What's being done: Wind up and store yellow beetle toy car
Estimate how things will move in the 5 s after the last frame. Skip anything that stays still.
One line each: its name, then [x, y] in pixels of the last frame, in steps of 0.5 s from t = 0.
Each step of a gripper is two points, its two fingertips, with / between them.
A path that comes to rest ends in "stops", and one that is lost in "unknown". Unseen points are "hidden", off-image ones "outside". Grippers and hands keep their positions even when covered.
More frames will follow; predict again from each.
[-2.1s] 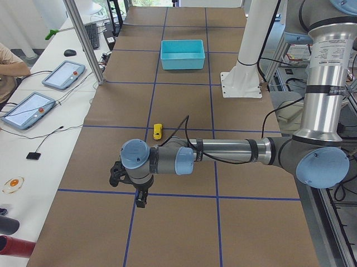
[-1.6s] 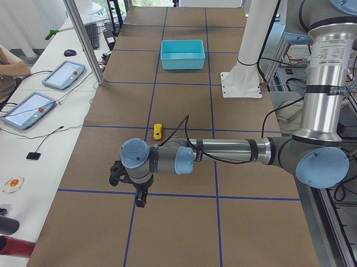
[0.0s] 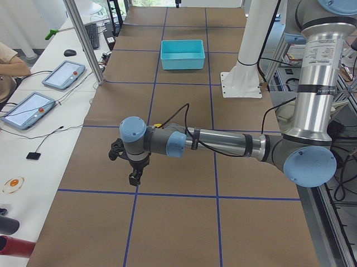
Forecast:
robot's left gripper: [138, 183]/[146, 165] [138, 157]/[149, 144] [140, 133]/[152, 123] [150, 113]/[163, 108] [150, 111]/[165, 111] [145, 118]/[160, 120] [148, 123]/[163, 124] [150, 126]/[164, 125] [149, 127]/[163, 127] [150, 127]/[164, 127] [153, 128]/[163, 128]

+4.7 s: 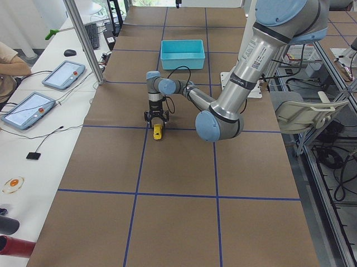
yellow beetle toy car: [158, 131] [158, 126] [159, 121] [160, 117] [160, 119] [161, 122] [161, 122] [161, 123] [161, 123] [161, 124] [162, 126]
robot's left gripper: [151, 127]/[164, 127] [155, 128]/[163, 128] [154, 119]/[161, 120] [157, 112]/[165, 113] [160, 115]/[167, 115] [159, 117]/[166, 118] [158, 117]/[166, 118] [158, 117]/[166, 118] [158, 118]/[166, 118] [158, 119]/[166, 120] [159, 122]/[167, 122]

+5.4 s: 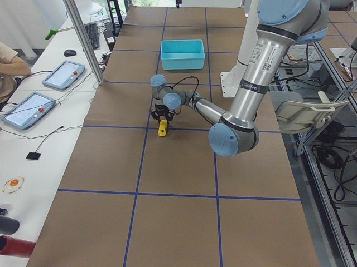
yellow beetle toy car: [163, 128] [163, 130] [164, 132] [164, 134] [164, 136] [164, 138] [164, 140] [164, 141] [164, 141] [168, 129] [174, 103]
robot's left gripper: [160, 124]/[168, 124] [161, 126]/[168, 126] [161, 128]/[169, 128] [161, 129]/[169, 130] [162, 132]/[169, 132] [162, 134]/[170, 135] [162, 135]/[169, 136] [162, 136]/[169, 137] [162, 137]/[170, 138] [161, 137]/[171, 138] [159, 136]/[173, 137]

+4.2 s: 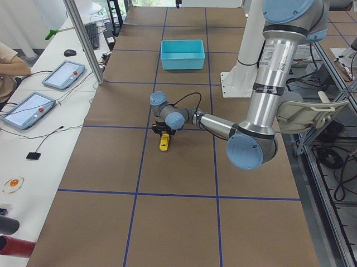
yellow beetle toy car: [165, 142] [171, 116] [177, 90] [181, 75] stops
robot's left gripper: [162, 137]/[170, 138] [159, 136]/[172, 138] [159, 136]/[173, 137] [158, 136]/[172, 137] [150, 137]/[165, 138] [136, 144]/[151, 138] [127, 156]/[140, 143] [137, 183]/[145, 165] [149, 196]/[152, 175] [154, 200]/[155, 180] [155, 204]/[157, 184]
robot's right gripper: [179, 10]/[181, 6] [179, 10]/[181, 6] [179, 10]/[181, 6] [179, 10]/[181, 5] [177, 9]/[179, 5] [174, 8]/[175, 3] [172, 16]/[168, 11] [178, 31]/[168, 27] [187, 48]/[175, 45] [188, 63]/[176, 61] [185, 70]/[174, 68]

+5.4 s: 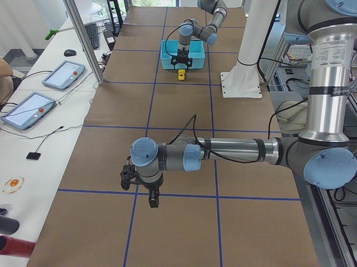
yellow beetle toy car: [181, 75] [182, 74] [183, 73] [183, 73] [178, 58] [178, 49] [179, 43] [179, 49] [179, 55] stops
robot's right gripper: [187, 72]/[175, 70] [188, 74]/[176, 73] [188, 77]/[178, 75] [187, 76]/[181, 75] [182, 63]/[176, 62] [180, 45]/[174, 44] [182, 47]/[176, 46] [181, 56]/[176, 55] [184, 58]/[177, 57] [181, 48]/[170, 46] [165, 22]/[158, 18]

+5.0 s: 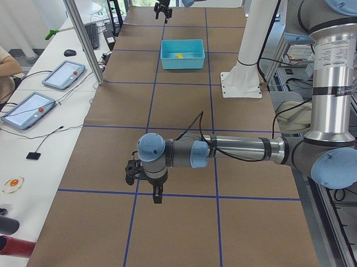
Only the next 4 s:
robot's right gripper: [166, 25]/[158, 21] [168, 7]/[167, 4] [178, 6]/[178, 2] [174, 4]/outside stops

